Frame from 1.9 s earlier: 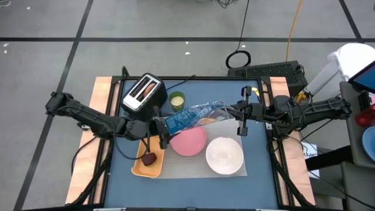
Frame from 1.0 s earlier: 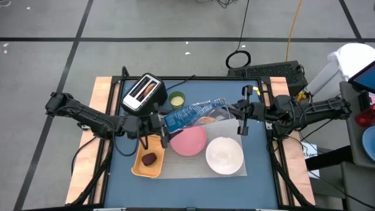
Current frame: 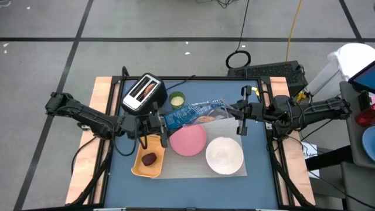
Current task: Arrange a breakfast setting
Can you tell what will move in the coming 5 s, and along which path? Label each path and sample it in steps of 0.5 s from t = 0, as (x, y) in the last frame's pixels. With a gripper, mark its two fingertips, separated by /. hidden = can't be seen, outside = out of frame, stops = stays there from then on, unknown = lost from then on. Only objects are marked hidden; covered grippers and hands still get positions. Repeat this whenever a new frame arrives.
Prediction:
blue cereal bag: (196, 116) (197, 115) (197, 122) (197, 135) (197, 139) (196, 143) (200, 143) (206, 141) stops
robot's left gripper: (179, 113)/(183, 126) (178, 114)/(182, 127) (175, 120)/(177, 134) (174, 130)/(175, 143) (174, 134)/(174, 147) (173, 133)/(172, 146) (179, 133)/(178, 147) (183, 131)/(183, 144) stops
robot's right gripper: (223, 107)/(223, 107) (222, 109)/(223, 104) (229, 113)/(229, 102) (230, 115)/(230, 104) (229, 118)/(229, 107) (229, 120)/(229, 109) (231, 122)/(231, 112) stops

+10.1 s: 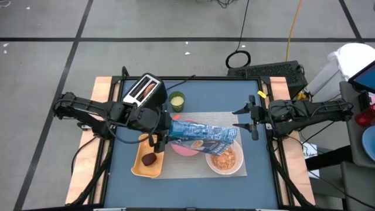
robot's right gripper: (233, 124)/(232, 114) (233, 124)/(232, 114) (233, 124)/(233, 114) (233, 124)/(233, 114) (233, 124)/(233, 114) (233, 124)/(233, 114) (233, 124)/(233, 114) (235, 123)/(234, 113) (238, 136)/(236, 127) (233, 139)/(231, 130) (234, 140)/(231, 130)

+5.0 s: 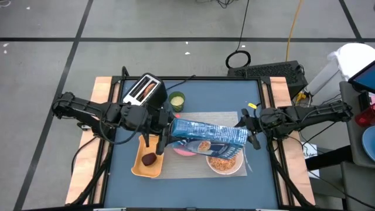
blue cereal bag: (209, 138) (208, 135) (207, 133) (208, 133) (211, 129) (211, 113) (210, 110) (208, 107) stops
robot's left gripper: (187, 124)/(186, 138) (186, 120)/(185, 134) (185, 119)/(185, 132) (186, 118)/(185, 131) (186, 114)/(186, 128) (182, 99)/(182, 115) (180, 88)/(182, 103) stops
robot's right gripper: (234, 140)/(231, 130) (234, 140)/(231, 130) (233, 139)/(230, 130) (233, 139)/(230, 130) (233, 139)/(230, 130) (228, 132)/(226, 122) (222, 123)/(222, 112) (218, 124)/(218, 112) (218, 123)/(219, 112) (218, 123)/(218, 112) (218, 127)/(218, 109)

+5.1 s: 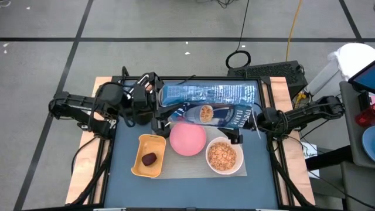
blue cereal bag: (208, 105) (213, 106) (210, 106) (209, 106) (208, 106) (205, 106) (205, 104) (214, 91) (222, 82) (230, 74) (233, 74)
robot's left gripper: (182, 87)/(184, 102) (189, 89)/(192, 104) (192, 94)/(194, 108) (193, 97)/(194, 111) (193, 97)/(195, 112) (185, 97)/(186, 118) (177, 93)/(180, 112) (172, 92)/(175, 110) stops
robot's right gripper: (218, 127)/(218, 109) (221, 125)/(220, 106) (222, 119)/(222, 108) (222, 117)/(222, 110) (222, 115)/(222, 108) (222, 113)/(223, 106) (225, 110)/(226, 104) (231, 102)/(233, 97) (241, 92)/(244, 88) (244, 90)/(247, 86) (246, 89)/(250, 85)

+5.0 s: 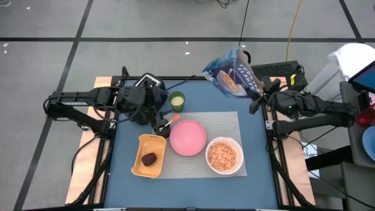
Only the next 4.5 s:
blue cereal bag: (233, 74) (227, 78) (228, 80) (228, 81) stops
robot's right gripper: (246, 89)/(250, 85) (239, 87)/(243, 84) (238, 90)/(242, 87) (238, 90)/(242, 87) (238, 90)/(242, 87) (238, 90)/(242, 87) (238, 90)/(242, 87) (236, 91)/(243, 86) (234, 92)/(245, 84) (234, 92)/(245, 84)

